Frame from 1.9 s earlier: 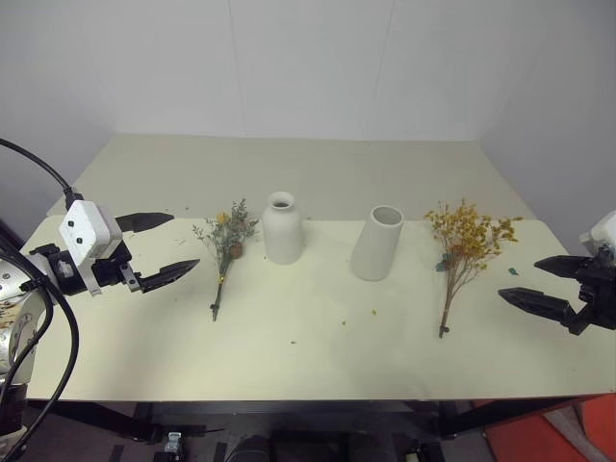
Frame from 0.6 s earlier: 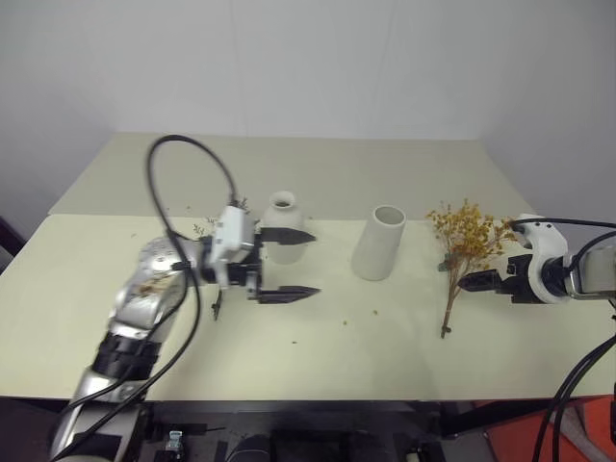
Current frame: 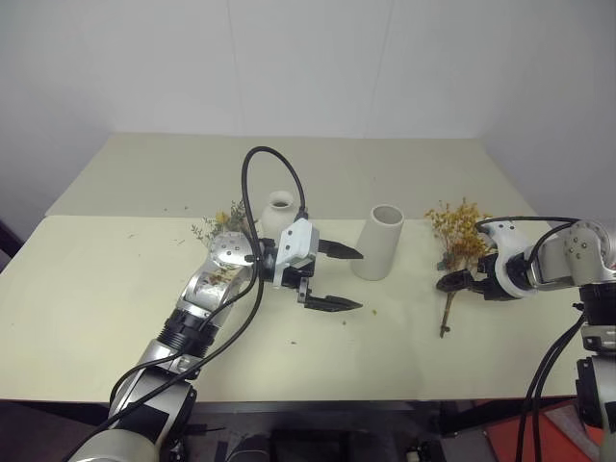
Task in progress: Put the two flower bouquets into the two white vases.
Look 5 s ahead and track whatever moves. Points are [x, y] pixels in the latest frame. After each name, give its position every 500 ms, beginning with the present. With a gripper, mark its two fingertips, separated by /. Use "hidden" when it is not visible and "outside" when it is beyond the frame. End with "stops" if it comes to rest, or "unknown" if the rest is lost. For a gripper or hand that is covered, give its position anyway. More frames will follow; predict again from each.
yellow flower bouquet: [464, 254] [464, 254] [464, 254] [447, 248] [491, 162] [482, 118] [473, 74] [450, 101] [428, 145] [403, 160] [389, 164]
left gripper: [364, 257]/[363, 305] [364, 259]/[363, 308] [362, 259]/[361, 309] [354, 257]/[354, 306] [340, 247]/[344, 295] [324, 239]/[330, 285] [307, 232]/[316, 275] [298, 229]/[308, 273] [293, 228]/[303, 271] stops
right gripper: [447, 281]/[436, 286] [444, 286]/[432, 292] [443, 291]/[434, 295] [447, 290]/[443, 294] [471, 227]/[466, 230] [442, 193]/[437, 194] [413, 160]/[407, 158] [400, 172]/[389, 171] [401, 191]/[382, 192] [390, 204]/[370, 211] [397, 220]/[384, 225]

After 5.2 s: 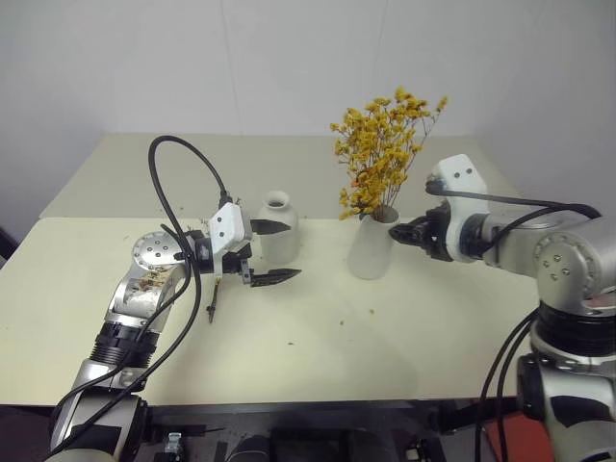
yellow flower bouquet: [383, 166] [387, 175] [388, 177] [390, 176] [394, 174] [394, 174] [394, 174] [394, 174] [398, 175] [396, 175] [393, 175]
green bouquet with pine cone: [221, 250] [221, 250] [221, 250] [222, 249] [223, 247] [225, 246] [223, 242] [207, 217] [154, 113] [193, 60] [251, 68]
left gripper: [292, 228]/[301, 270] [285, 230]/[296, 272] [214, 243]/[245, 273] [210, 256]/[234, 276] [218, 269]/[232, 277] [220, 274]/[229, 281] [215, 270]/[220, 273] [197, 248]/[201, 252] [167, 166]/[172, 168] [214, 120]/[220, 122] [262, 128]/[268, 129]
right gripper: [399, 226]/[389, 231] [405, 262]/[393, 273] [386, 241]/[366, 282] [355, 247]/[335, 282] [332, 246]/[311, 274] [330, 245]/[308, 272] [331, 244]/[309, 272] [333, 245]/[310, 273] [333, 249]/[309, 277] [334, 245]/[307, 272] [339, 241]/[309, 266]

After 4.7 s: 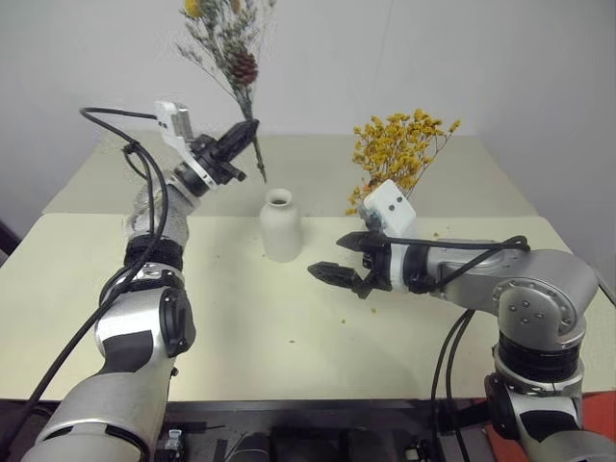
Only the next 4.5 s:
green bouquet with pine cone: [237, 64] [260, 72] [294, 111] [310, 142] [312, 152] stops
left gripper: [253, 120]/[259, 121] [268, 133]/[275, 134] [277, 148]/[288, 154] [246, 168]/[262, 184] [198, 187]/[221, 212] [197, 208]/[224, 238] [195, 221]/[221, 253] [189, 222]/[215, 255] [182, 220]/[206, 254] [191, 220]/[210, 255]
right gripper: [336, 242]/[307, 269] [341, 241]/[310, 264] [346, 242]/[313, 263] [350, 245]/[317, 267] [352, 251]/[320, 273] [377, 261]/[346, 285] [436, 258]/[406, 289] [466, 270]/[437, 305] [484, 261]/[451, 295] [490, 253]/[454, 284]

